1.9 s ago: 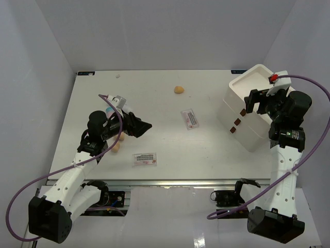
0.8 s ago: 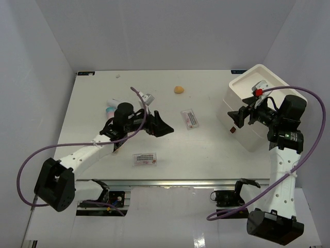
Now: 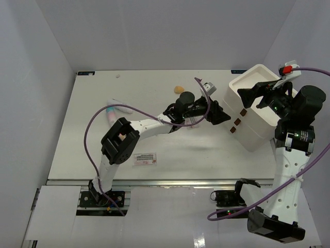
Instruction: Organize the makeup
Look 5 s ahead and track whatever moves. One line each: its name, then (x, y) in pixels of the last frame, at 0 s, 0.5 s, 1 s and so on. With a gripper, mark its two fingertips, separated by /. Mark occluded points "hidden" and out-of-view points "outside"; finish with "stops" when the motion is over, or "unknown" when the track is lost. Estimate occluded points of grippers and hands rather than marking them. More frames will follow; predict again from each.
white top drawer with brown handle: (262, 105) (262, 105) (262, 105) (263, 104) (264, 104) (251, 108) (246, 110) stops
robot's left gripper: (223, 110)/(231, 118) (245, 106)/(254, 115) (244, 106)/(254, 114) (239, 106)/(248, 112) (244, 110)/(245, 111) (232, 116)/(232, 116) (224, 115)/(225, 116) (211, 112)/(223, 121) (169, 105)/(181, 111) (132, 121)/(148, 128) (127, 122)/(143, 128)
robot's right gripper: (239, 89)/(257, 83) (240, 89)/(258, 84) (239, 91)/(258, 86) (238, 92)/(257, 86) (238, 92)/(256, 87) (238, 94)/(256, 88) (238, 94)/(256, 89) (233, 98)/(250, 89) (208, 99)/(218, 86) (169, 100)/(179, 90) (172, 96)/(184, 89)

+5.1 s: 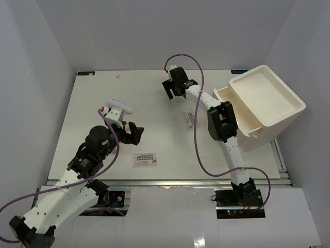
orange makeup sponge: hidden hidden hidden (171, 92) (210, 89) (229, 97) (227, 101) hidden (224, 99) stops
robot's left gripper: (127, 122)/(143, 128) (126, 122)/(143, 127) (126, 122)/(143, 127) (126, 121)/(142, 127) (125, 121)/(142, 127) (127, 122)/(143, 128) (127, 122)/(143, 129) (132, 125)/(145, 129) (128, 124)/(139, 125) (124, 121)/(133, 122) (124, 124)/(130, 125)
robot's right gripper: (172, 94)/(184, 88) (172, 92)/(181, 88) (179, 88)/(179, 88) (173, 91)/(173, 91) (203, 88)/(203, 88) (231, 96)/(232, 95) (225, 98)/(233, 95) (208, 115)/(212, 108) (202, 147)/(202, 133) stops

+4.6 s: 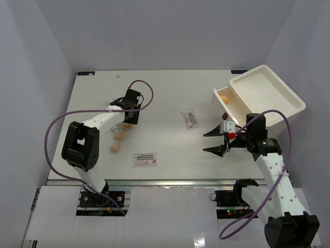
beige makeup sponge: (127, 127) (129, 123) (131, 120) (162, 115) (203, 110) (237, 108) (242, 119) hidden hidden (241, 122) (241, 122)
robot's left gripper: (124, 121)/(133, 122) (125, 124)/(129, 125) (129, 122)/(130, 122) (159, 109)/(160, 109) (212, 108)/(213, 108) (236, 101)/(237, 101) (231, 102)/(239, 103) (193, 92)/(201, 94) (118, 109)/(135, 112) (82, 125)/(100, 120) (84, 125)/(101, 120)
robot's right gripper: (202, 149)/(203, 135) (203, 149)/(203, 136) (203, 150)/(204, 137) (206, 139)/(207, 127) (225, 104)/(232, 96) (238, 95)/(246, 90) (239, 96)/(248, 90) (219, 113)/(224, 104) (171, 134)/(171, 125) (127, 135)/(132, 128) (118, 134)/(124, 130)

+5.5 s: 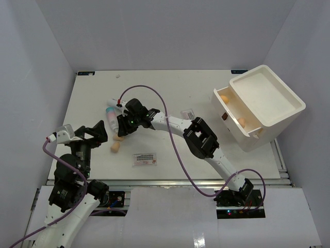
beige makeup sponge: (119, 137) (119, 134) (120, 128) (166, 111) (222, 90) (232, 107) (249, 126) hidden hidden hidden hidden
robot's left gripper: (84, 125)/(102, 120) (85, 125)/(102, 120) (86, 124)/(104, 120) (91, 123)/(108, 120) (94, 122)/(112, 120) (96, 122)/(113, 121) (107, 123)/(124, 122) (115, 145)/(129, 138) (106, 153)/(120, 143) (110, 149)/(118, 142) (113, 150)/(117, 147)
robot's right gripper: (119, 135)/(122, 133) (120, 135)/(120, 135) (121, 127)/(121, 127) (158, 92)/(158, 92) (229, 91)/(229, 91) (232, 104)/(239, 101) (216, 110)/(224, 102) (192, 133)/(192, 124) (192, 138)/(192, 129) (194, 138)/(194, 128) (196, 138)/(196, 127)

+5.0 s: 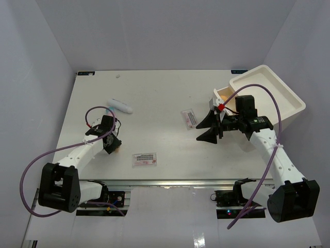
beige makeup sponge: (116, 147) (122, 144) (144, 129) (168, 135) (180, 139) (180, 137) (181, 136) hidden (246, 119) hidden hidden
robot's left gripper: (113, 150)/(117, 146) (119, 147)/(120, 146) (141, 131)/(142, 131) (171, 138)/(172, 138) (176, 139)/(177, 139) (177, 138)/(178, 138) (174, 126)/(178, 129) (153, 123)/(164, 128) (147, 123)/(159, 129) (145, 121)/(157, 127) (144, 120)/(156, 126)
robot's right gripper: (196, 138)/(196, 127) (198, 138)/(198, 126) (200, 143)/(198, 128) (186, 153)/(181, 136) (182, 144)/(180, 131) (180, 137)/(180, 136) (188, 129)/(188, 128) (226, 99)/(227, 99) (224, 100)/(234, 94) (209, 107)/(209, 106) (215, 117)/(217, 116)

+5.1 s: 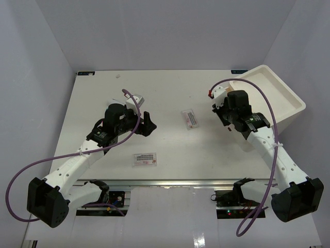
white top drawer with brown handle: (250, 110) (258, 106) (262, 105) (262, 105) (262, 105) (262, 105) (265, 104) stops
white middle drawer with brown handle: (254, 116) (254, 116) (255, 115) (255, 115) (255, 115) (255, 115) (256, 115) (248, 117) (235, 121) (232, 121) (232, 121)
robot's left gripper: (144, 120)/(156, 126) (143, 120)/(156, 125) (143, 119)/(155, 125) (163, 126)/(171, 133) (208, 125)/(214, 133) (228, 114)/(236, 122) (235, 115)/(239, 119) (231, 120)/(232, 121) (212, 124)/(213, 125) (207, 115)/(217, 125) (152, 100)/(165, 104)
robot's right gripper: (220, 116)/(222, 115) (229, 111)/(237, 106) (225, 112)/(239, 104) (210, 116)/(217, 105) (221, 106)/(229, 96) (224, 107)/(233, 97) (227, 107)/(235, 97) (228, 107)/(236, 97) (228, 108)/(236, 99) (226, 110)/(234, 101) (199, 106)/(206, 97)

